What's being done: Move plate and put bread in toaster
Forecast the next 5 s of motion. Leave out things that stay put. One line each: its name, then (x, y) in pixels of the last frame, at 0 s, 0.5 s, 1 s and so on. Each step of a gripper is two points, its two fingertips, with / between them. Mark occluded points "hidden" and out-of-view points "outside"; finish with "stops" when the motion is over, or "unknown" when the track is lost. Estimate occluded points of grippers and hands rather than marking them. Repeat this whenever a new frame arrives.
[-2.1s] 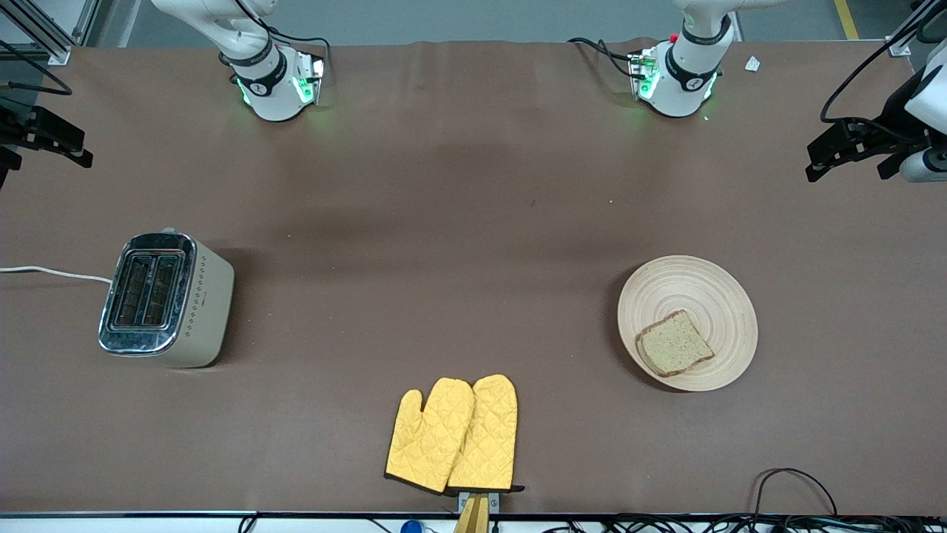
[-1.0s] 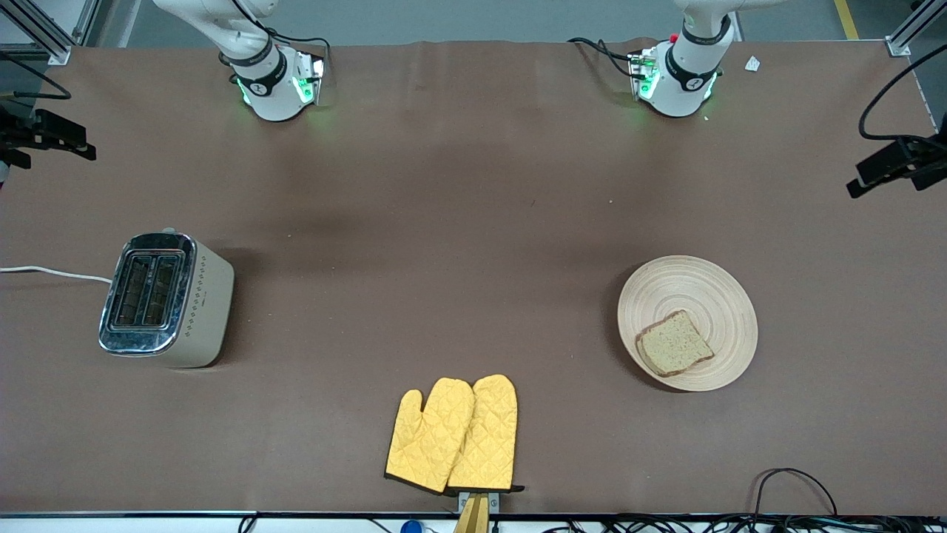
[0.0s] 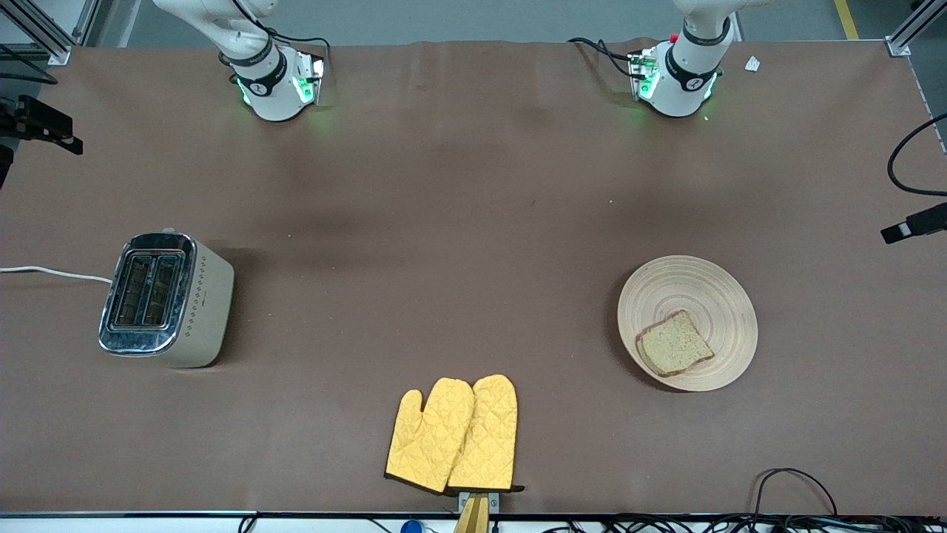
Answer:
robot's left gripper: (887, 236)/(923, 228) (878, 267)/(901, 260) (846, 301)/(856, 296) (812, 313)/(817, 313) (785, 322)/(785, 320) (767, 324)/(767, 323) (749, 324)/(750, 323) (745, 324)/(746, 323) stops
robot's right gripper: (15, 157)/(80, 149) (27, 174)/(95, 162) (17, 191)/(89, 179) stops

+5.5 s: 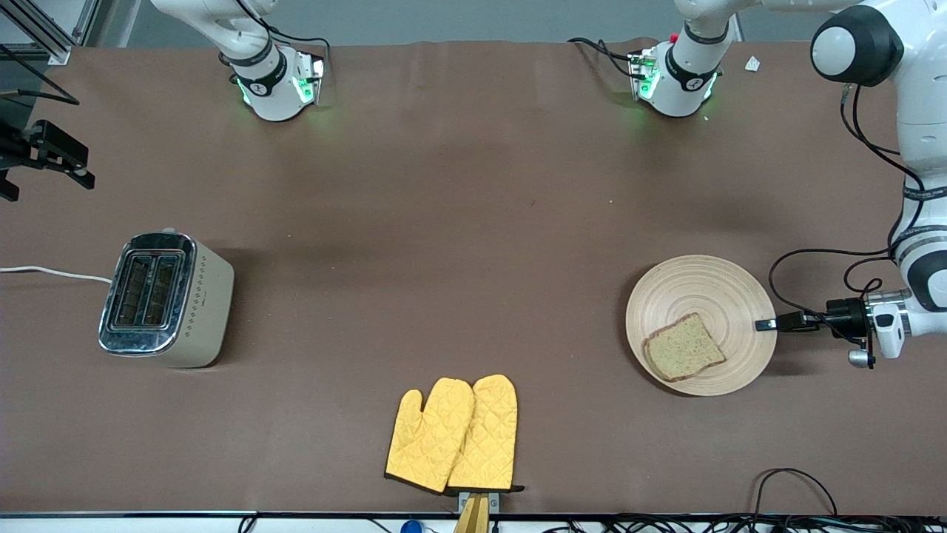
round wooden plate: (701, 324) (711, 325) (711, 326) (684, 325) (634, 323) (565, 329) (485, 329) (449, 325) (440, 322) (432, 320) (432, 320)
slice of bread: (684, 348) (692, 349) (692, 352) (666, 353) (612, 349) (541, 352) (463, 351) (429, 346) (421, 342) stops
robot's left gripper: (756, 327)/(757, 327) (776, 326)/(777, 326) (780, 326)/(782, 326) (748, 325)/(751, 324) (698, 326)/(701, 326) (634, 340)/(636, 341) (540, 335)/(542, 336) (487, 321)/(488, 322) (487, 327)/(497, 330) (566, 380)/(585, 373) (676, 390)/(706, 376)
robot's right gripper: (20, 196)/(91, 185) (22, 197)/(92, 186) (27, 202)/(96, 191) (24, 201)/(94, 190) (36, 204)/(102, 192) (100, 243)/(154, 236) (179, 286)/(229, 282) (258, 308)/(301, 305) (302, 320)/(341, 317) (343, 332)/(375, 327) (361, 357)/(386, 348)

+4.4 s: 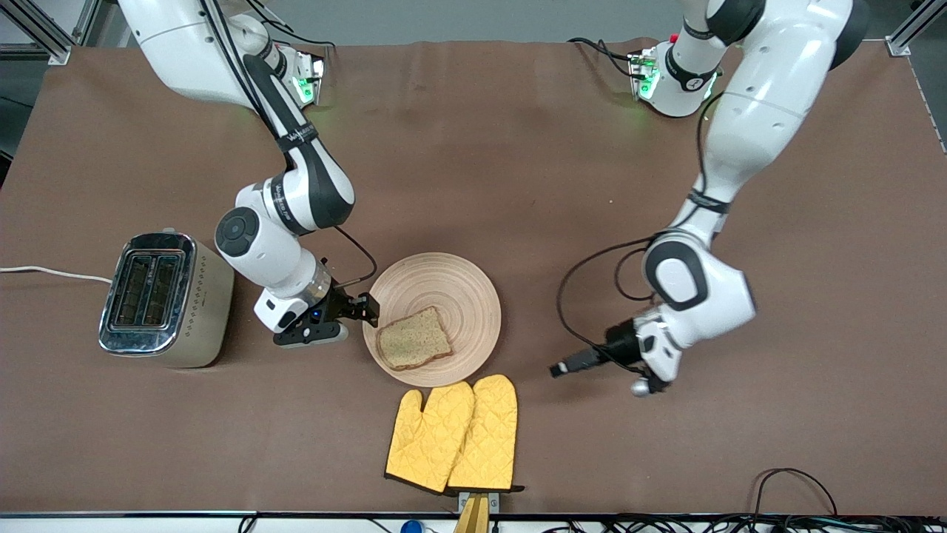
slice of bread: (414, 339) (414, 339) (414, 339) (414, 339) (414, 339) (414, 339) (414, 339) (406, 339) (295, 324) (160, 294) (130, 292)
robot's left gripper: (546, 370)/(565, 366) (660, 394)/(689, 381) (709, 344)/(749, 330) (789, 266)/(845, 251) (855, 210)/(922, 202) (855, 189)/(924, 182) (870, 178)/(942, 170) (849, 173)/(916, 167) (806, 166)/(872, 167) stops
robot's right gripper: (341, 329)/(374, 323) (363, 353)/(388, 345) (363, 359)/(383, 351) (367, 359)/(385, 350) (372, 356)/(390, 347) (375, 355)/(390, 348) (379, 353)/(386, 350) (377, 348)/(378, 348) (286, 327)/(288, 327) (117, 294)/(119, 293) (76, 282)/(78, 283)

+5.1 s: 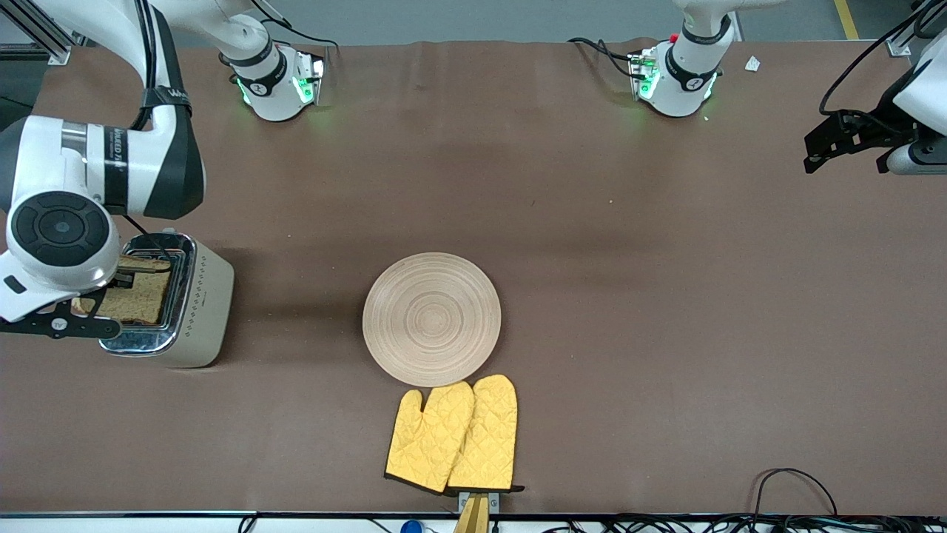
slice of bread: (127, 292) (125, 298) (129, 298) (134, 298) (135, 298) (132, 293) (134, 289) (139, 290) (149, 292) stops
robot's right gripper: (77, 282)/(79, 282) (71, 288)/(73, 288) (74, 286)/(77, 286) (86, 291)/(88, 291) (78, 295)/(80, 295) (72, 291)/(74, 291) (72, 279)/(74, 279) (78, 289)/(80, 289) (98, 292)/(100, 292) (119, 290)/(138, 290) (89, 262)/(151, 269)

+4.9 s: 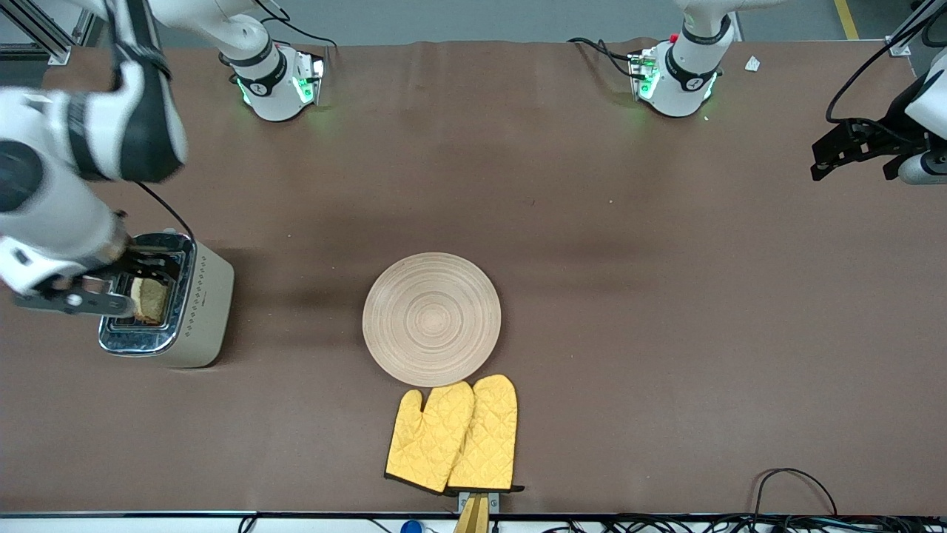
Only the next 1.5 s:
robot's right gripper: (107, 276)/(161, 281) (30, 219)/(103, 223) (7, 206)/(77, 207) (14, 193)/(83, 192)

